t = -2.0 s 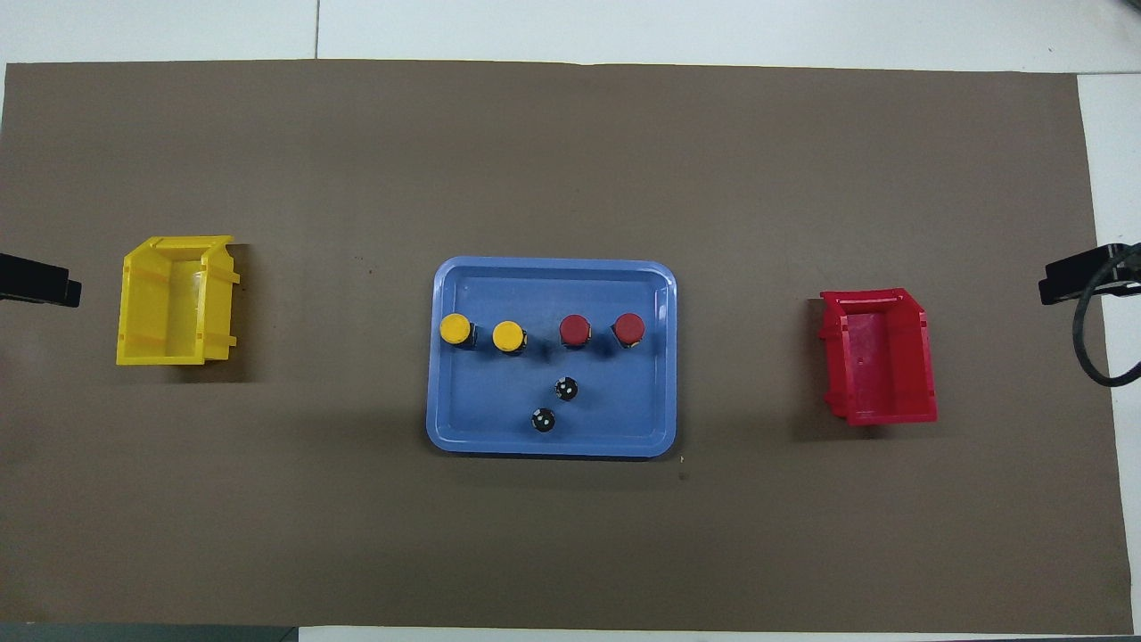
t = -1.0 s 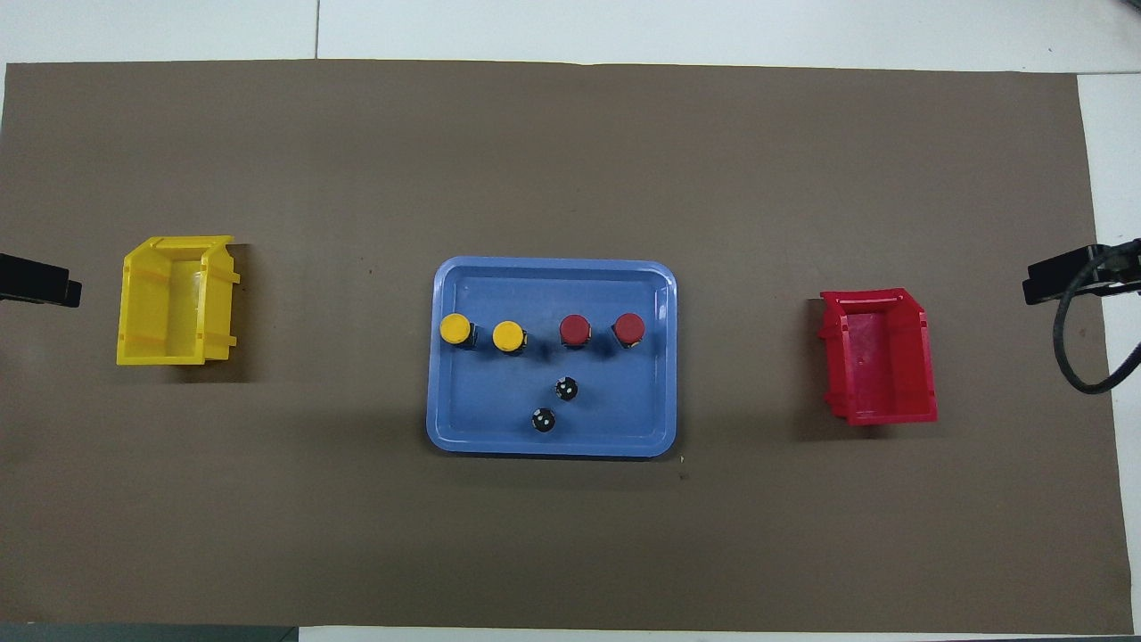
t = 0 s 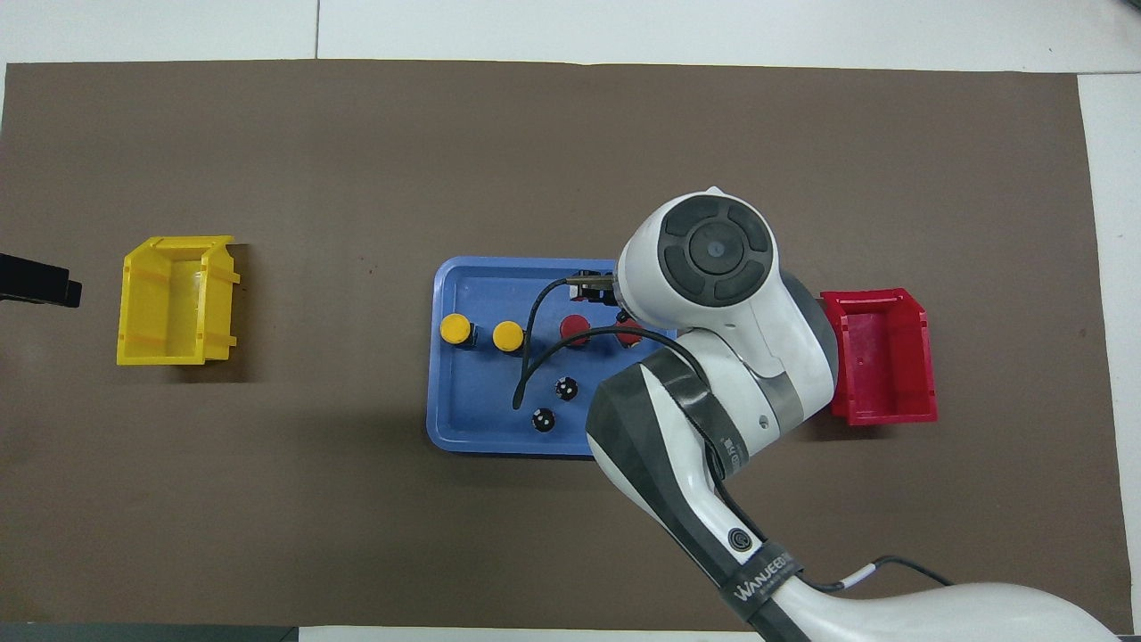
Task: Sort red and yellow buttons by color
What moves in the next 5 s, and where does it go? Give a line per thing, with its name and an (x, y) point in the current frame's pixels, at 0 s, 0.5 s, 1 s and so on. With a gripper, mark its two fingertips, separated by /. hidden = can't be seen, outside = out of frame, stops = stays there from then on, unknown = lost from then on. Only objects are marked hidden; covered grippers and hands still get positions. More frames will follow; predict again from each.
red button: (628, 330) hidden hidden hidden hidden hidden hidden hidden (875, 374) (875, 374) hidden
robot's left gripper: (67, 293)/outside (67, 293)/outside (72, 293)/outside (68, 291)/outside (292, 274)/(205, 286) (485, 306)/(437, 319) (487, 313)/(441, 325) (484, 316)/(439, 329) (479, 317)/(433, 330) (477, 318)/(431, 331) (468, 323)/(439, 331)
robot's right gripper: (675, 301)/(603, 297) (674, 324)/(614, 325) (658, 319)/(608, 320) (645, 319)/(617, 320) (740, 285)/(706, 288) (933, 329)/(898, 334) (924, 334)/(893, 338) (899, 353)/(870, 357) (897, 364)/(863, 371) (931, 335)/(884, 345) (822, 282)/(762, 288)

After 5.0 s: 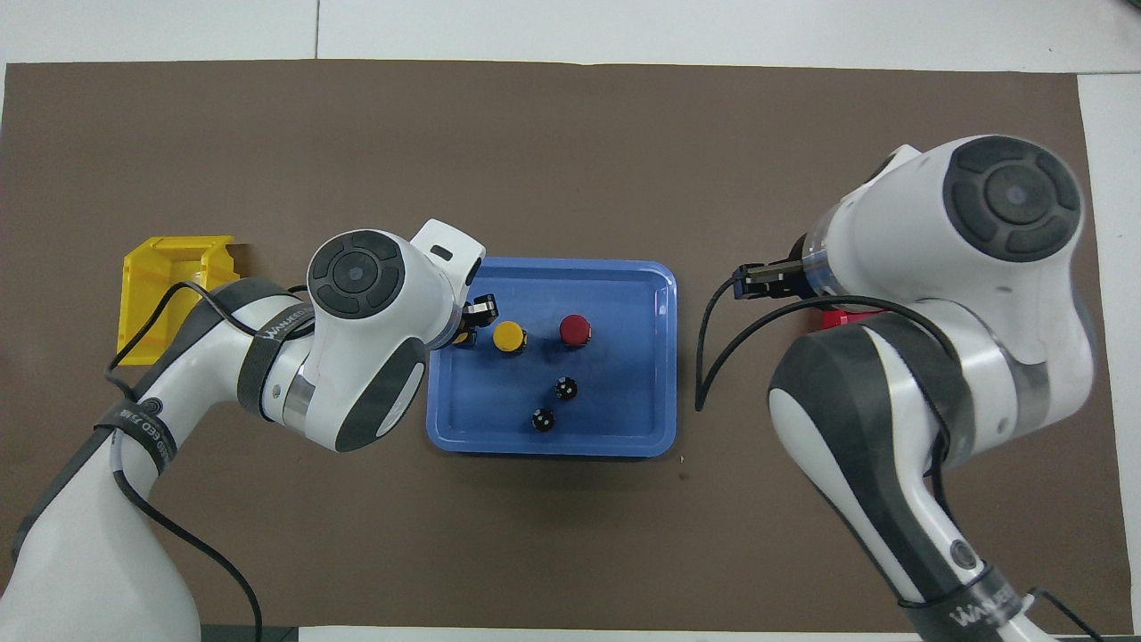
red button: (574, 332) (574, 332) (574, 332) hidden hidden hidden hidden (890, 325) (874, 332) stops
yellow button: (456, 330) (407, 314) (247, 278) (101, 283) (148, 311) (169, 325) (169, 326) hidden (169, 326) stops
robot's left gripper: (467, 323)/(439, 331) (439, 309)/(410, 318) (146, 259)/(110, 262) (100, 275)/(67, 276) (146, 306)/(116, 305) (177, 322)/(135, 321) (262, 259)/(193, 268) (527, 323)/(463, 336) (531, 337)/(482, 348) (523, 330)/(487, 339) (462, 287)/(435, 296)
robot's right gripper: (815, 281)/(755, 287) (743, 278)/(683, 278) (607, 306)/(552, 303) (601, 317)/(549, 316) (594, 325)/(565, 325) (696, 261)/(663, 260) (924, 294)/(891, 301) (919, 311)/(888, 318) (897, 320)/(869, 327) (911, 315)/(859, 328) (1023, 287)/(937, 305)

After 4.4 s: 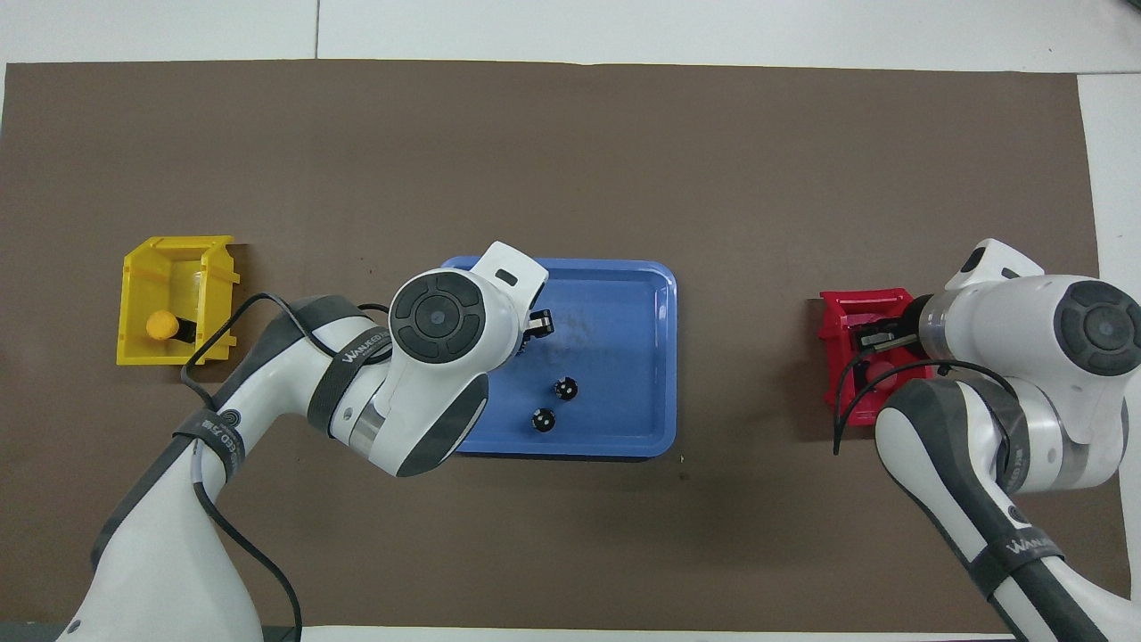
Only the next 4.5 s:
yellow button: hidden hidden hidden (134, 267) (159, 268) (172, 266) stops
robot's left gripper: (522, 330)/(485, 340) (493, 303)/(469, 311) (212, 242)/(180, 246) (148, 265)/(120, 267) (166, 259)/(140, 261) (195, 272)/(171, 274) (201, 267)/(162, 271) (191, 256)/(151, 259) (181, 249)/(100, 249) (117, 293)/(17, 291)
robot's right gripper: (901, 319)/(861, 329) (991, 289)/(913, 306) outside/(1054, 303) outside/(1072, 286) outside/(1060, 282) outside/(1060, 282) outside/(1058, 282) stops

